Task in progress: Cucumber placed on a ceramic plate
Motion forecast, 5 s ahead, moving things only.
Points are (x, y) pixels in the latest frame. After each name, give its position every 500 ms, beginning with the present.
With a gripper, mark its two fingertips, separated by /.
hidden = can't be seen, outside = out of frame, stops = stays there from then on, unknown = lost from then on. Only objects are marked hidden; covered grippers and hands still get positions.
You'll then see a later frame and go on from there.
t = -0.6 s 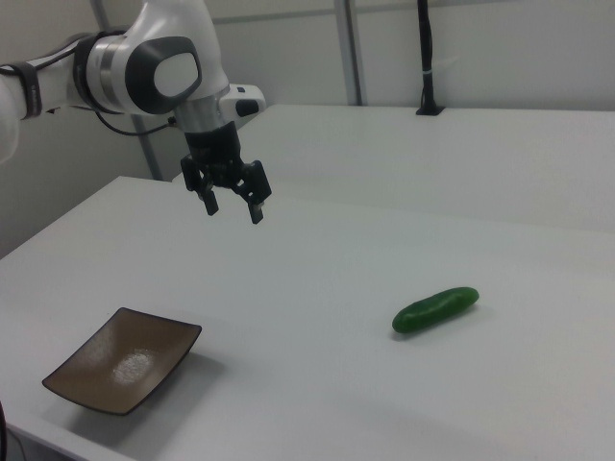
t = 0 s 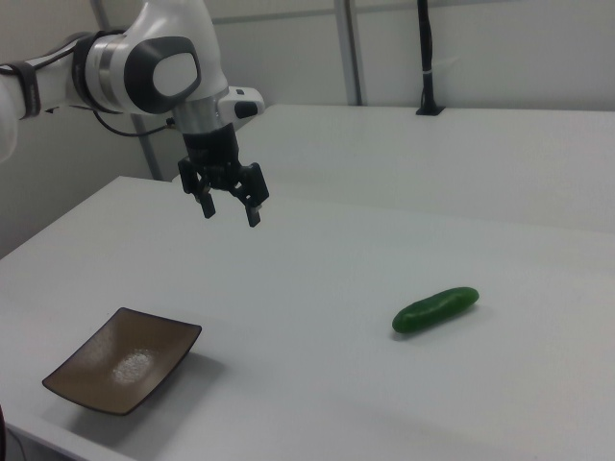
gripper: (255, 224)/(214, 216) (254, 221)/(213, 213) (264, 220)/(223, 210) (297, 223)/(257, 210) (321, 235)/(285, 219) (326, 242)/(294, 224) (330, 248)/(300, 229) (333, 253)/(306, 233) (331, 266)/(308, 243) (365, 279)/(345, 252) (430, 319)/(410, 290)

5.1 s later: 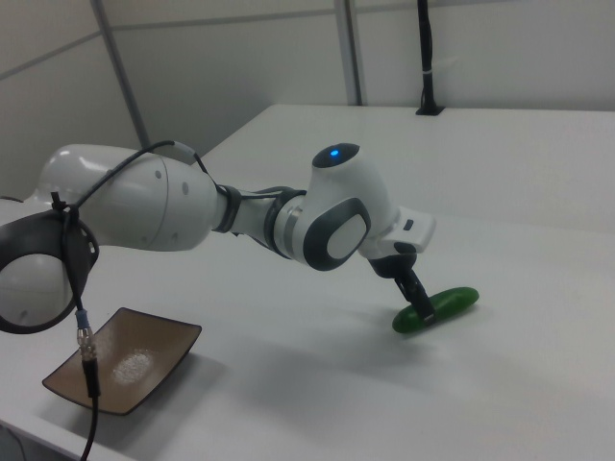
green cucumber: (435, 309) (437, 310) (439, 311) (393, 300) (332, 285) (271, 271) (184, 304) (123, 331) (125, 345) (127, 358) (128, 366)
gripper: (432, 322)/(412, 293) (437, 331)/(417, 303) (436, 329)/(425, 316) (436, 316)/(424, 303) (383, 281)/(370, 270) (273, 285)/(257, 279) (174, 305)/(154, 303) (129, 347)/(105, 348) (153, 317)/(110, 318) (223, 235)/(188, 228) (245, 226)/(211, 216)

